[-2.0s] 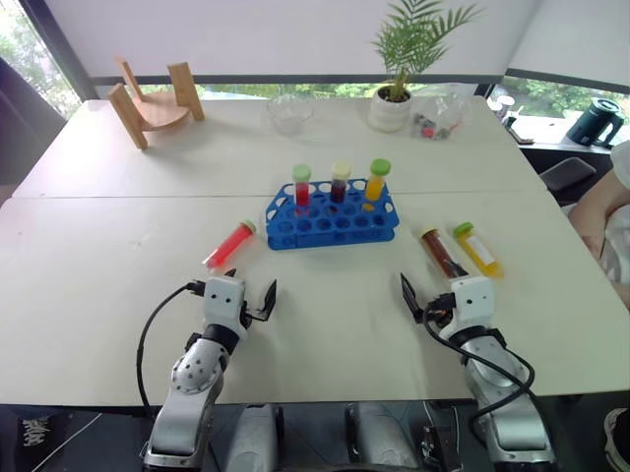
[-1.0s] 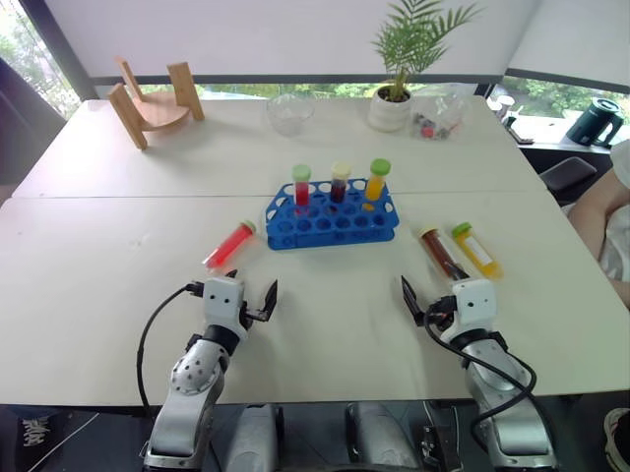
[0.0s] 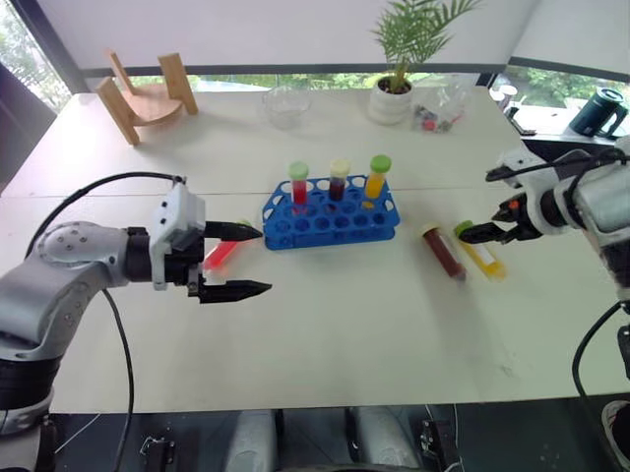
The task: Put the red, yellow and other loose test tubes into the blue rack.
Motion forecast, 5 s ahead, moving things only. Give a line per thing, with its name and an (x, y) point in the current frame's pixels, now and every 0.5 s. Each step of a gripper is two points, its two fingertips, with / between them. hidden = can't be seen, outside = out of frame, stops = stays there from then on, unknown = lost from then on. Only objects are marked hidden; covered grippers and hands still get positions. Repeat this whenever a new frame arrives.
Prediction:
yellow test tube with green cap: (480, 250) (478, 244) (442, 209) (387, 171) (380, 189) (377, 197) (373, 205) stops
brown test tube with cream cap: (444, 253) (438, 249) (436, 248) (437, 248) hidden hidden (433, 247) (436, 249) (399, 236) (331, 188) (333, 188)
left gripper: (263, 234)/(273, 286) (263, 229)/(273, 281) (256, 222)/(269, 274) (251, 212)/(268, 263) (256, 207)/(273, 258) (262, 210)/(280, 260) (269, 212)/(287, 263) (271, 216)/(291, 265) (262, 212)/(283, 261) (253, 202)/(274, 249) (253, 203)/(274, 249)
right gripper: (458, 236)/(486, 178) (459, 241)/(480, 212) (426, 206)/(447, 194) (373, 162)/(400, 156) (379, 186)/(405, 179) (400, 207)/(428, 192) (421, 229)/(451, 205) (412, 245)/(432, 230) (379, 229)/(397, 216) (316, 170)/(343, 164) (321, 173)/(346, 170)

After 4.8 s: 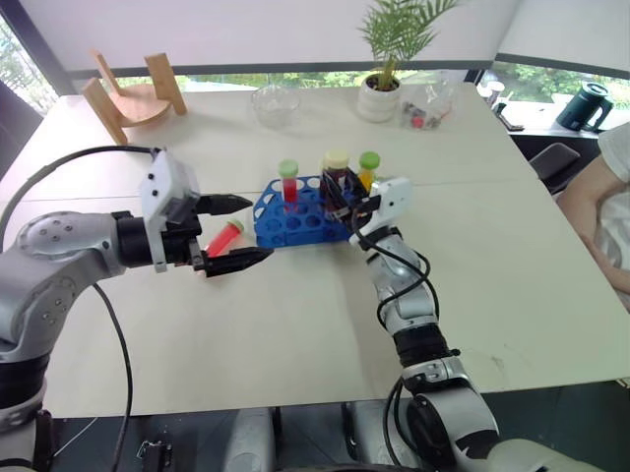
yellow test tube with green cap: (374, 205) (374, 205) (374, 205) (374, 205) (379, 205) (383, 206) stops
brown test tube with cream cap: (334, 187) (333, 190) (334, 198) (333, 206) (337, 209) (341, 209) stops
red test tube with green cap: (219, 246) (219, 246) (219, 246) (217, 247) (220, 245) (223, 238) (261, 206) (307, 195) stops
left gripper: (253, 204)/(275, 250) (252, 202)/(274, 249) (253, 202)/(275, 249) (216, 199)/(244, 231) (215, 220)/(237, 238) (226, 230)/(239, 239) (260, 195)/(276, 204) (300, 183)/(321, 191) stops
right gripper: (322, 171)/(346, 168) (320, 175)/(345, 172) (317, 187)/(346, 181) (348, 252)/(368, 217) (368, 281)/(378, 228) (373, 279)/(379, 223) (370, 270)/(381, 216) (365, 265)/(381, 212) stops

